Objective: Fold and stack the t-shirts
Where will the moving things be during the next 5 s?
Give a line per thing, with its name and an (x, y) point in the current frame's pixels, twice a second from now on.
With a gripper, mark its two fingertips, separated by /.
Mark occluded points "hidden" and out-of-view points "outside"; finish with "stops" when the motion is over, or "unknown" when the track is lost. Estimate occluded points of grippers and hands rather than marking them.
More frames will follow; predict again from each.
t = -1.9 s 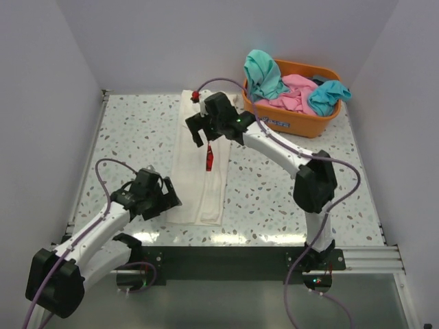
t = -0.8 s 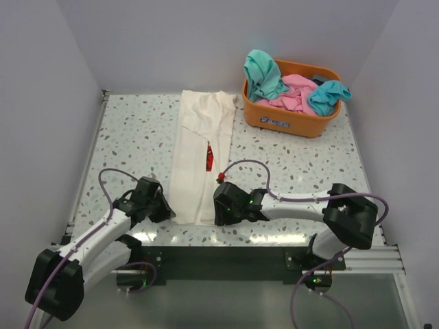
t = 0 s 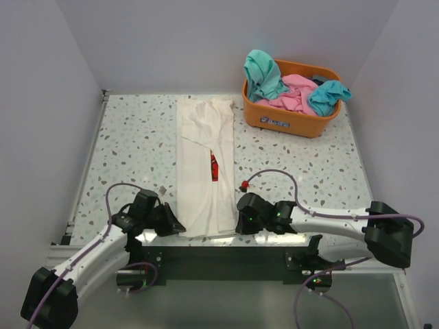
white t-shirt: (205, 168) (205, 168) (205, 150) (206, 145) (206, 143) (206, 143) (206, 143) (206, 143) (204, 154) (211, 173) (213, 158)
robot's left gripper: (184, 230)/(184, 230) (184, 229)/(184, 229) (190, 188)/(191, 188) (190, 158)/(190, 158) (186, 153)/(191, 150) (174, 151)/(190, 140) (170, 187)/(187, 177) (182, 183)/(184, 182) (183, 195)/(183, 195) (181, 212)/(181, 212) (185, 165)/(185, 165)
robot's right gripper: (237, 230)/(237, 230) (235, 227)/(235, 227) (233, 178)/(233, 178) (230, 146)/(230, 146) (227, 141)/(228, 141) (215, 145)/(235, 141) (231, 180)/(246, 180) (232, 180)/(236, 180) (236, 193)/(236, 193) (243, 208)/(243, 208) (247, 163)/(247, 163)

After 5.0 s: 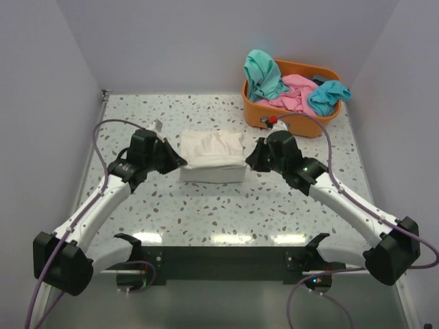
white t-shirt: (213, 157) (211, 152) (210, 149) (210, 148) (210, 148) (210, 148) (203, 146) (175, 139) (153, 140) (137, 158) (121, 158)
robot's left gripper: (185, 162)/(185, 162) (186, 134)/(186, 134) (188, 130)/(188, 130) (181, 133)/(197, 124) (173, 134)/(192, 127) (181, 145)/(196, 144) (184, 142)/(184, 142) (137, 127)/(137, 127) (132, 143)/(132, 143) (113, 163)/(113, 163) (98, 155)/(99, 155)
robot's right gripper: (248, 160)/(248, 160) (244, 130)/(244, 130) (239, 126)/(239, 126) (231, 128)/(245, 130) (224, 146)/(242, 147) (244, 168)/(263, 167) (257, 171)/(279, 170) (263, 173)/(285, 173) (265, 177)/(288, 176) (262, 182)/(285, 180) (263, 181)/(285, 180)

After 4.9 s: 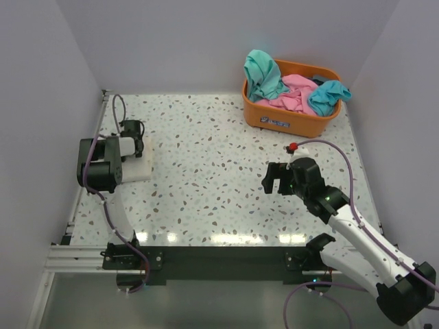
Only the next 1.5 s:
robot's left gripper: (99, 158)/(99, 158) (86, 139)/(106, 144) (154, 123)/(180, 120) unknown

